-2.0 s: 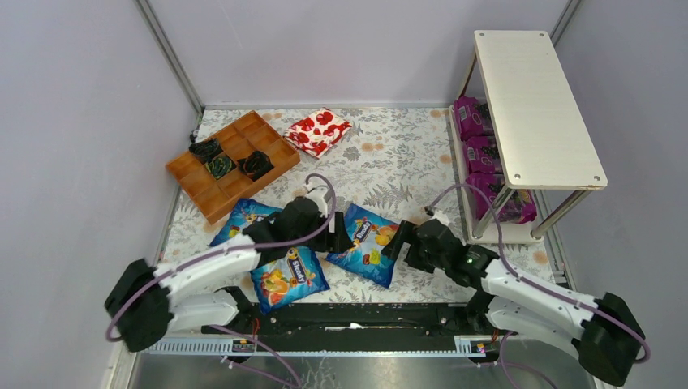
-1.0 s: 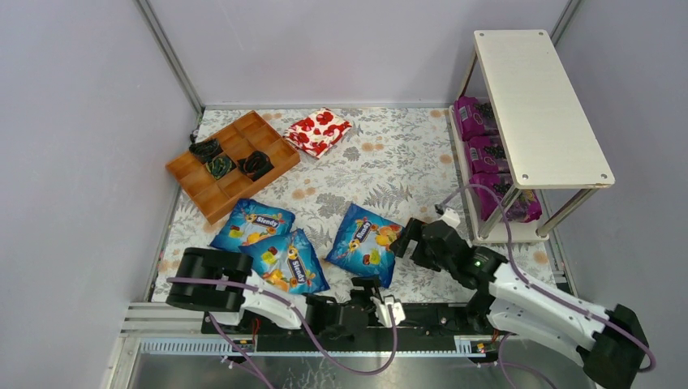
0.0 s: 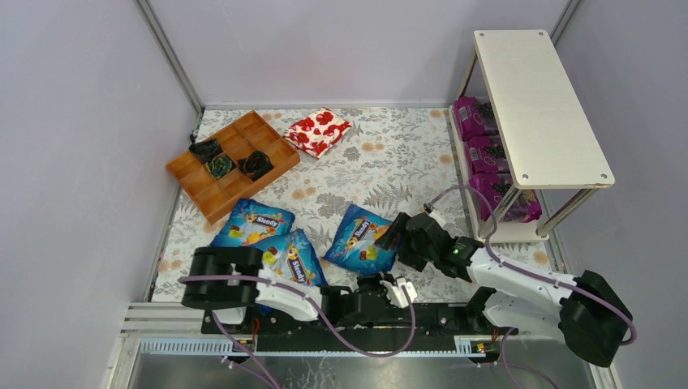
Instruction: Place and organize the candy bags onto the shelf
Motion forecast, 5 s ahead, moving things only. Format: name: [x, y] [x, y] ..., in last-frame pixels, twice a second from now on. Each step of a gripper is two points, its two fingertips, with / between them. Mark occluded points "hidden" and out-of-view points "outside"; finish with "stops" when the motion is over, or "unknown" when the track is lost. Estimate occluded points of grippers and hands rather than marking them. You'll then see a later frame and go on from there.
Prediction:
blue candy bag: [363, 243] [358, 243] [354, 245] [354, 245] [353, 244] [357, 234] [349, 198] hidden [516, 24] [525, 32] [522, 44]
robot's left gripper: [386, 269]/[386, 269] [380, 259]/[380, 259] [375, 255]/[375, 255] [373, 257]/[373, 257] [371, 254]/[377, 262] [339, 217]/[367, 243] [291, 176]/[329, 188] [299, 179]/[336, 194] [321, 189]/[354, 207] [329, 187]/[360, 203] [330, 186]/[361, 202]
robot's right gripper: [376, 242]/[398, 257] [358, 236]/[377, 254] [355, 230]/[368, 247] [354, 236]/[366, 250] [358, 239]/[364, 244] [356, 230]/[363, 233] [345, 196]/[353, 194] [419, 56]/[431, 55] [479, 7]/[488, 5] [535, 18]/[543, 15] [507, 37]/[530, 26]

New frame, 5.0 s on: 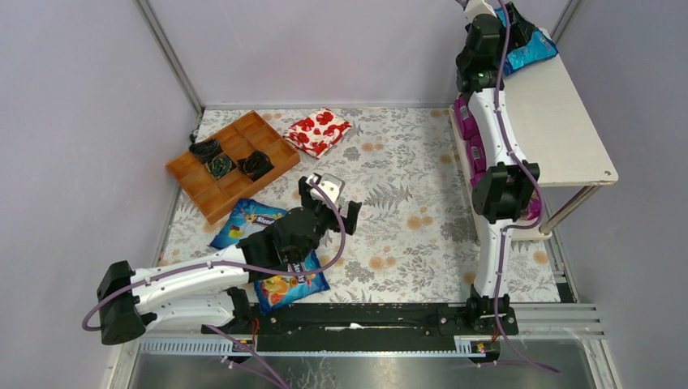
blue candy bag: [521, 45] [520, 48] [520, 47] [506, 45] [502, 46] [506, 44] [512, 46] [519, 46] stops
robot's right gripper: [506, 37]/[531, 25] [469, 41]/[505, 28] [474, 43]/[511, 32] [492, 49]/[523, 45] [506, 55]/[528, 64] [485, 66]/[509, 78] [453, 55]/[481, 61] [447, 56]/[465, 59] [456, 46]/[471, 49] [459, 38]/[475, 43] [441, 42]/[466, 47]

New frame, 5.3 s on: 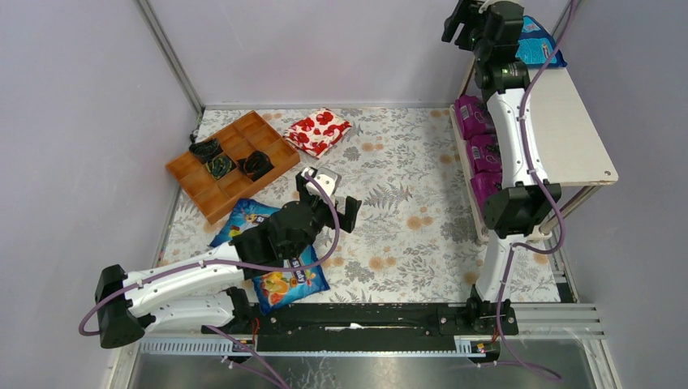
blue candy bag: [285, 271] [285, 271] [285, 271] [285, 271] [285, 271] [288, 269] [311, 258] [339, 236] [364, 230] [362, 232] [361, 235]
robot's left gripper: [329, 184]/[360, 200] [329, 184]/[360, 200] [307, 184]/[340, 195] [287, 190]/[319, 200] [309, 181]/[342, 196] [317, 165]/[351, 180] [295, 161]/[332, 171] [323, 168]/[357, 181] [337, 178]/[369, 192] [324, 229]/[345, 228] [340, 258]/[347, 255]
robot's right gripper: [446, 22]/[472, 27] [430, 40]/[458, 44] [351, 174]/[375, 171] [304, 241]/[321, 239] [297, 248]/[306, 248] [297, 250]/[301, 250] [320, 244]/[320, 244] [357, 217]/[357, 217] [380, 216]/[380, 216] [375, 217]/[375, 217] [363, 221]/[368, 221]

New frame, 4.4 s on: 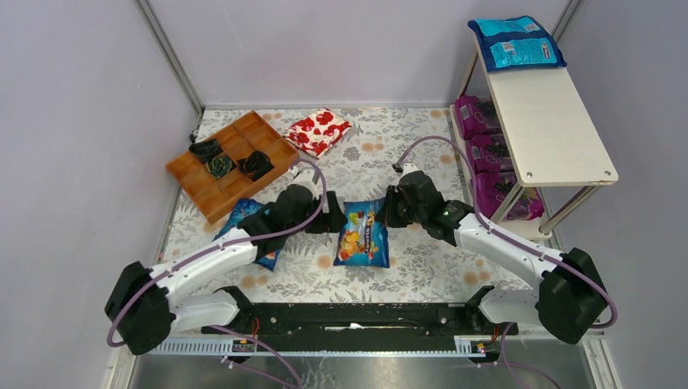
blue candy bag: [362, 232] [361, 234] [355, 233] [350, 232] [348, 232] [348, 232] [357, 227] [390, 155] hidden [568, 39] [569, 44]
robot's left gripper: [324, 219]/[347, 219] [339, 258]/[348, 254] [332, 255]/[336, 252] [332, 256]/[336, 253] [331, 256]/[335, 253] [331, 256]/[335, 253] [322, 248]/[333, 243] [313, 181]/[332, 181] [329, 188]/[348, 189] [345, 198]/[364, 201] [347, 197]/[365, 200]
robot's right gripper: [376, 218]/[376, 218] [364, 220]/[368, 220] [361, 228]/[380, 234] [342, 228]/[353, 234] [346, 230]/[357, 234] [351, 232]/[356, 234] [355, 230]/[361, 231] [377, 163]/[385, 162] [506, 41]/[523, 41] [564, 26]/[576, 25] [573, 41]/[585, 40]

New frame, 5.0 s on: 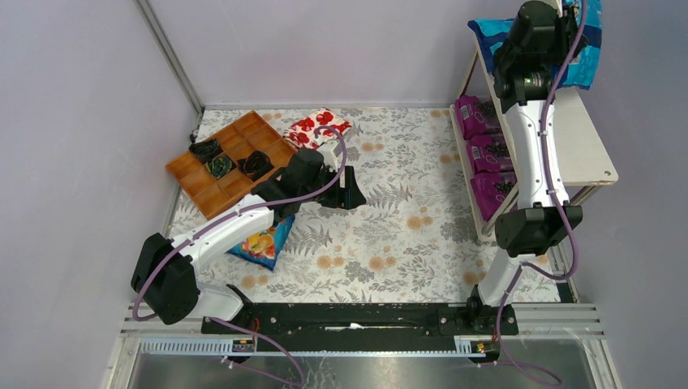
blue candy bag: [570, 44] [555, 52] [546, 56] [541, 57] [538, 57] [537, 58] stops
robot's right gripper: [575, 40]/[586, 39] [557, 53]/[567, 52] [546, 56]/[557, 55] [536, 56]/[546, 54] [531, 56]/[541, 54] [501, 49]/[536, 43] [484, 37]/[525, 37] [509, 23]/[549, 32] [511, 51]/[544, 65] [514, 70]/[543, 85] [517, 85]/[544, 102]

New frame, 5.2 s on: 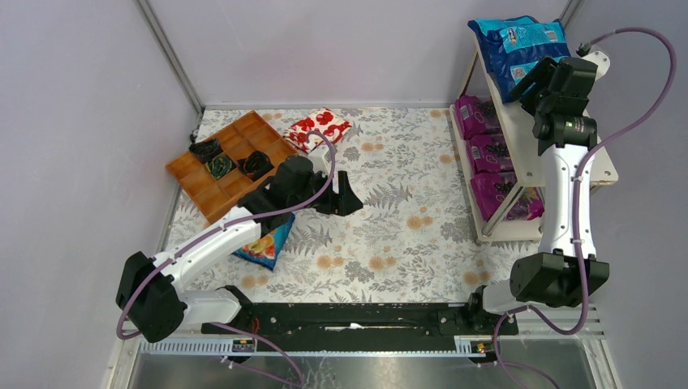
blue candy bag: [256, 233] [256, 233] [256, 233] [256, 233] [256, 233] [256, 233] [256, 233] [256, 233] [256, 233] [265, 233] [305, 232]
robot's left gripper: [344, 201]/[363, 204] [343, 203]/[362, 206] [343, 203]/[362, 206] [344, 204]/[362, 207] [338, 205]/[358, 208] [307, 193]/[331, 196] [268, 166]/[296, 173] [276, 171]/[306, 175] [279, 171]/[309, 176] [279, 173]/[309, 174] [293, 184]/[322, 182]
robot's right gripper: [518, 86]/[540, 102] [520, 93]/[523, 96] [522, 96]/[522, 96] [524, 100]/[524, 100] [492, 103]/[517, 115] [415, 135]/[434, 128] [300, 207]/[318, 203] [286, 220]/[302, 222] [287, 213]/[296, 215] [301, 222]/[301, 222] [345, 230]/[345, 230]

